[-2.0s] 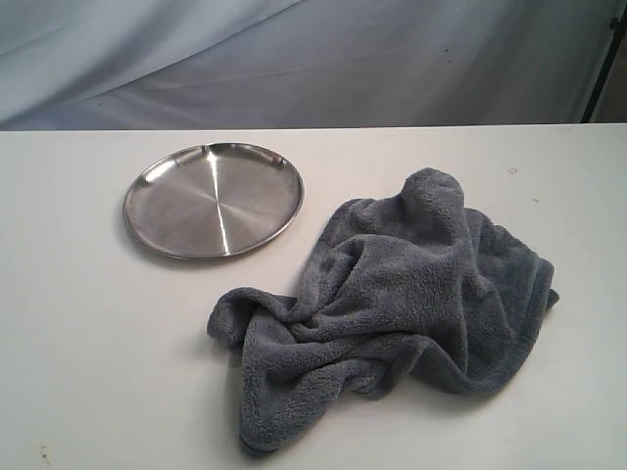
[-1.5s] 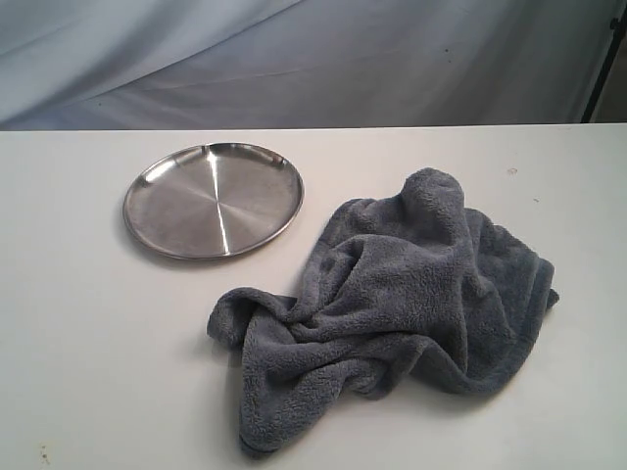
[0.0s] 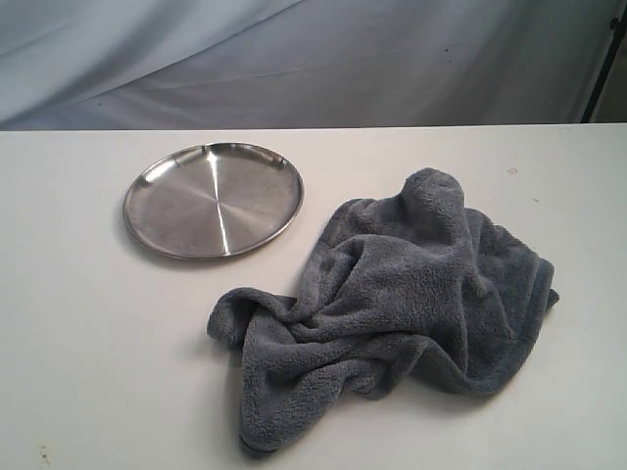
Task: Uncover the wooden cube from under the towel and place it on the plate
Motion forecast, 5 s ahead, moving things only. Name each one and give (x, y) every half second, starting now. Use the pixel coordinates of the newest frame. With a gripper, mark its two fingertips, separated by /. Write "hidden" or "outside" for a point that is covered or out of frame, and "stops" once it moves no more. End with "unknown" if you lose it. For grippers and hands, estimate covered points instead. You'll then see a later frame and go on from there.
robot's right gripper: outside outside outside outside (447, 270)/(447, 270) (424, 367)/(424, 367) (536, 331)/(536, 331) (506, 213)/(506, 213) (388, 161)/(388, 161) (270, 247)/(270, 247) (370, 370)/(370, 370)

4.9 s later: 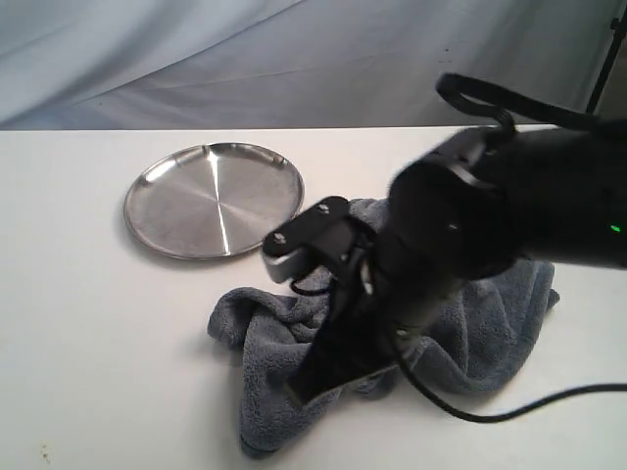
robot's right gripper: (333, 357)/(333, 357) (515, 286)/(515, 286) (479, 200)/(479, 200) (312, 210)/(312, 210) (295, 351)/(295, 351) (437, 398)/(437, 398) (520, 295)/(520, 295) (490, 203)/(490, 203) (347, 191)/(347, 191) (270, 302)/(270, 302) (394, 380)/(394, 380)

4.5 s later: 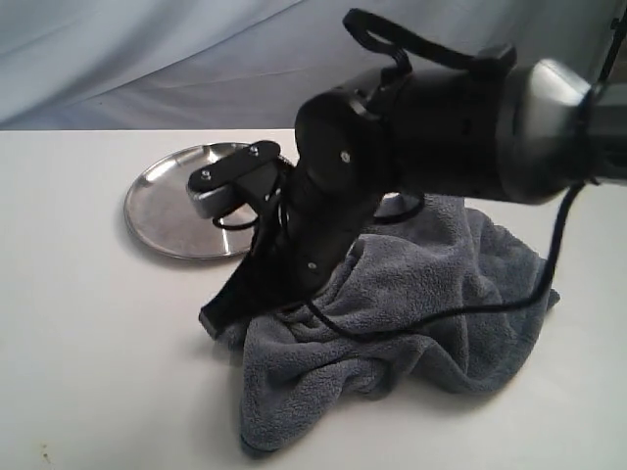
gray towel: (392, 307) (392, 307) (392, 307) (392, 307) (392, 307) (392, 307) (392, 307) (392, 307) (394, 308) (402, 273) (420, 194)
robot's right gripper: (270, 302)/(270, 302) (394, 380)/(394, 380) (492, 322)/(492, 322) (482, 198)/(482, 198) (407, 244)/(407, 244) (373, 252)/(401, 237) (371, 275)/(421, 244) (374, 293)/(420, 261) (397, 279)/(399, 277) (409, 189)/(411, 188) (419, 16)/(421, 16)

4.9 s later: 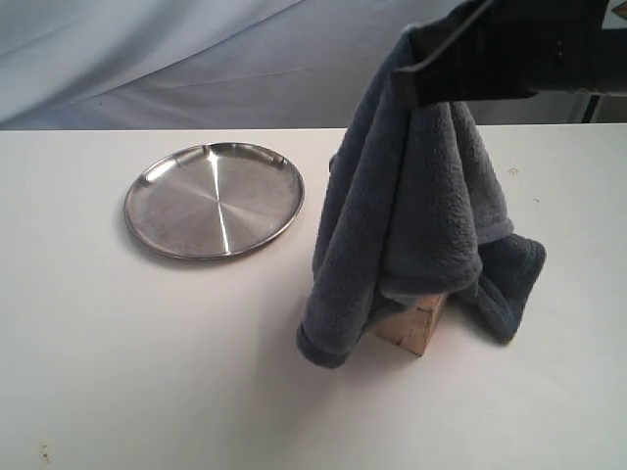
gray towel: (416, 204) (435, 157) (436, 154) (426, 180) (417, 201) stops
robot's right gripper: (420, 45)/(421, 44) outside outside (415, 58)/(416, 58) (413, 92)/(425, 89) (402, 53)/(463, 41) (445, 89)/(513, 65) (452, 217)/(497, 169) (428, 236)/(468, 183) (400, 268)/(454, 202) (391, 307)/(433, 241)

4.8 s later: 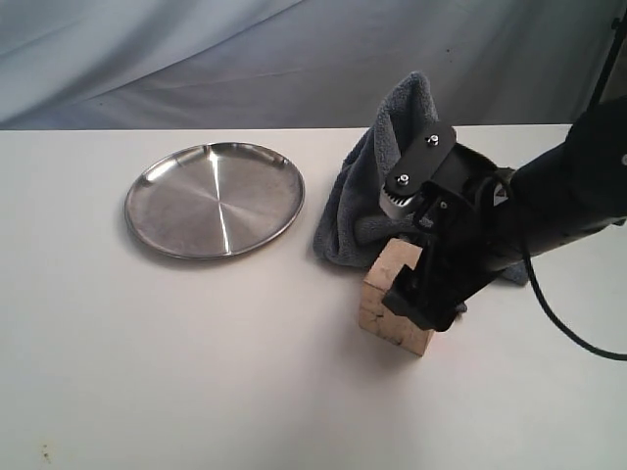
wooden cube: (407, 297) (407, 297) (407, 297) (407, 297) (407, 297) (407, 297) (407, 297) (405, 299) (400, 304) (395, 303) (380, 278)
robot's right gripper: (392, 300)/(437, 235) (386, 291)/(427, 225) (385, 306)/(424, 243) (380, 293)/(421, 231) (381, 302)/(426, 235) (385, 312)/(424, 242) (389, 325)/(426, 255) (391, 327)/(427, 261) (393, 320)/(426, 268) (386, 323)/(420, 272) (377, 300)/(416, 249)

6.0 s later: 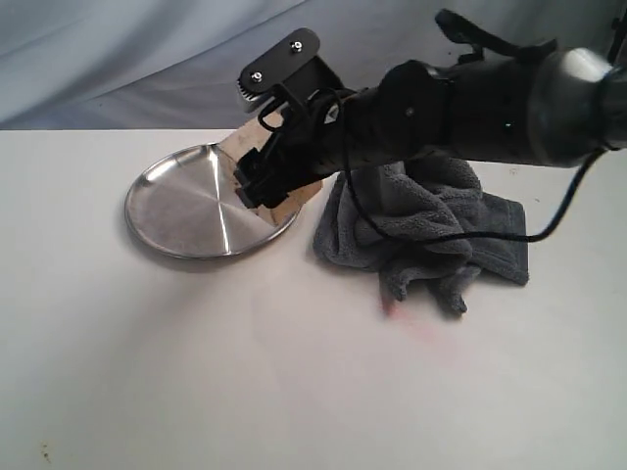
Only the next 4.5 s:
wooden cube: (271, 167) (236, 181) (223, 189) (226, 196) (229, 204) stops
robot's right gripper: (250, 181)/(300, 139) (195, 186)/(247, 157) (196, 187)/(247, 163) (198, 193)/(249, 169) (196, 186)/(249, 162) (190, 169)/(244, 144) (166, 136)/(226, 109) (171, 102)/(254, 65) (337, 64)/(429, 31) (564, 27)/outside

